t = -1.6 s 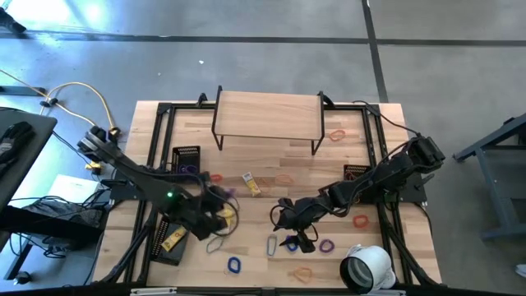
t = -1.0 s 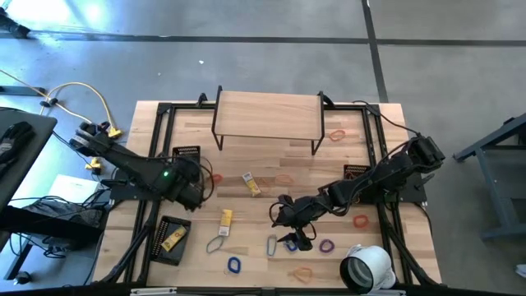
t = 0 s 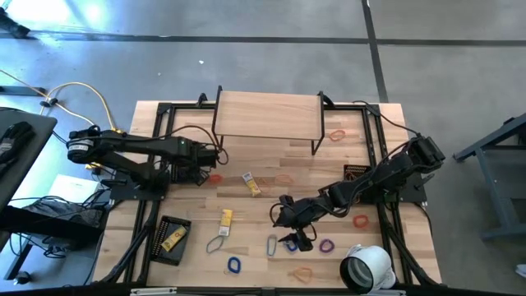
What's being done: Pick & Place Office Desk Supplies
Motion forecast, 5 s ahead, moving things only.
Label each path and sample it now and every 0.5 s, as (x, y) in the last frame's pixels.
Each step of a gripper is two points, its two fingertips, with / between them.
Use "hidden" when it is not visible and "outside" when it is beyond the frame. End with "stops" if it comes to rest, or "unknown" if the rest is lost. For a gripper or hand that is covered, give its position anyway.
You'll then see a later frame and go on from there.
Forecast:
robot's left gripper: (189, 166)/(190, 166) (188, 169)/(189, 169) (185, 165)/(191, 170) (185, 165)/(192, 171) (204, 182)/(209, 189) (205, 184)/(210, 191) (206, 189)/(214, 199) (214, 207)/(224, 214) (220, 213)/(229, 221) stops

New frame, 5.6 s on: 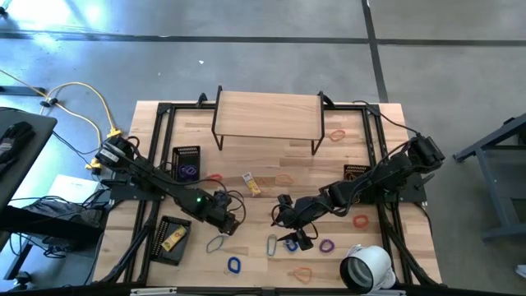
yellow and white packet: hidden (226, 223) (224, 221) (222, 219) (216, 218) hidden hidden hidden hidden hidden hidden
robot's left gripper: (222, 214)/(232, 221) (225, 215)/(235, 222) (222, 215)/(231, 223) (216, 212)/(223, 218) (217, 212)/(221, 217) (196, 217)/(201, 222) (165, 234)/(170, 239) (165, 229)/(171, 234) (166, 229)/(171, 233) (166, 231)/(174, 236) (171, 228)/(179, 235)

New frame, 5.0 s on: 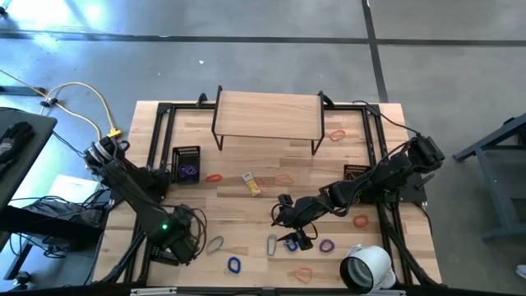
grey hair tie: (215, 244) (215, 244) (215, 244) (215, 244) (215, 244) hidden hidden hidden hidden (231, 233) (252, 205)
robot's left gripper: (171, 228)/(179, 235) (204, 210)/(208, 221) (214, 218)/(213, 230) (217, 225)/(215, 236) (220, 229)/(217, 240) (221, 230)/(218, 241) (224, 232)/(221, 243) (223, 234)/(221, 241) (223, 238)/(223, 238) (236, 223)/(236, 223) (252, 198)/(252, 198)
robot's right gripper: (277, 240)/(272, 227) (277, 241)/(272, 228) (278, 242)/(272, 229) (278, 242)/(272, 229) (278, 242)/(272, 229) (278, 242)/(272, 229) (278, 242)/(272, 229) (278, 242)/(272, 229) (276, 241)/(271, 227) (274, 238)/(270, 225) (266, 221)/(265, 206)

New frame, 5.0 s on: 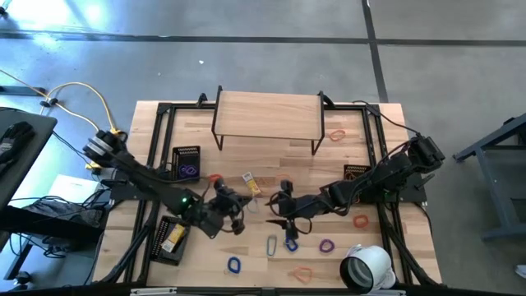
robot's left gripper: (252, 198)/(252, 198) (253, 198)/(253, 198) (253, 198)/(253, 198) (253, 199)/(253, 199) (252, 197)/(254, 202) (252, 200)/(255, 208) (252, 204)/(255, 212) (252, 208)/(254, 216) (252, 208)/(254, 216) (251, 211)/(253, 220) (251, 212)/(253, 221)
robot's right gripper: (266, 221)/(265, 206) (255, 215)/(256, 201) (253, 212)/(253, 202) (253, 207)/(253, 207) (255, 208)/(255, 208) (273, 201)/(273, 201) (323, 177)/(323, 177) (359, 178)/(359, 178) (359, 180)/(359, 180) (357, 182)/(357, 182) (354, 181)/(361, 178)

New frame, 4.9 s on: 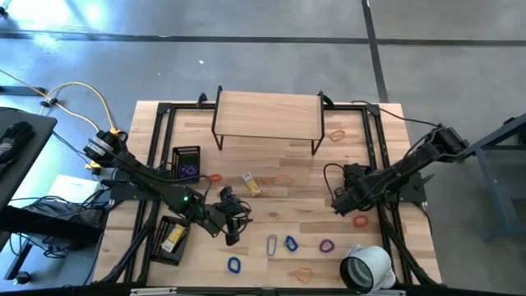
red hair tie: (360, 221) (360, 221) hidden hidden hidden (360, 221) hidden hidden hidden (297, 235) (283, 238)
robot's left gripper: (251, 212)/(253, 221) (251, 212)/(252, 220) (251, 212)/(252, 220) (251, 214)/(252, 222) (248, 219)/(249, 228) (249, 218)/(250, 227) (249, 218)/(250, 226) (249, 218)/(250, 226) (249, 218)/(250, 226) (257, 220)/(257, 230) (271, 230)/(269, 239)
robot's right gripper: (355, 182)/(361, 179) (355, 185)/(364, 180) (339, 225)/(345, 216) (359, 219)/(368, 213) (361, 221)/(370, 217) (361, 223)/(369, 219) (359, 224)/(366, 220) (361, 223)/(361, 223) (332, 234)/(332, 234) (288, 232)/(288, 232) (276, 237)/(276, 236)

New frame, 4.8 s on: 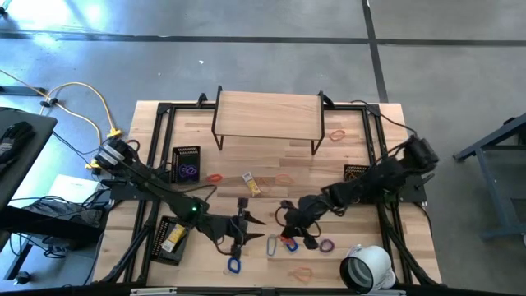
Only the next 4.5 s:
red hair tie: (286, 240) (279, 236) (275, 232) (275, 230) (275, 230) (275, 230) (276, 229) (275, 228) (273, 229) (265, 225)
robot's left gripper: (266, 225)/(265, 235) (273, 233)/(271, 242) (274, 227)/(273, 236) (273, 226)/(272, 235) (274, 225)/(273, 235) (274, 226)/(273, 234) (274, 227)/(273, 231) (274, 227)/(274, 228) (272, 229)/(272, 230) (264, 226)/(264, 227)
robot's right gripper: (280, 239)/(280, 239) (274, 236)/(274, 236) (271, 231)/(270, 231) (270, 231)/(270, 231) (270, 231)/(270, 231) (271, 231)/(271, 231) (271, 231)/(271, 231) (271, 230)/(270, 229) (270, 230)/(267, 217) (265, 221)/(265, 205)

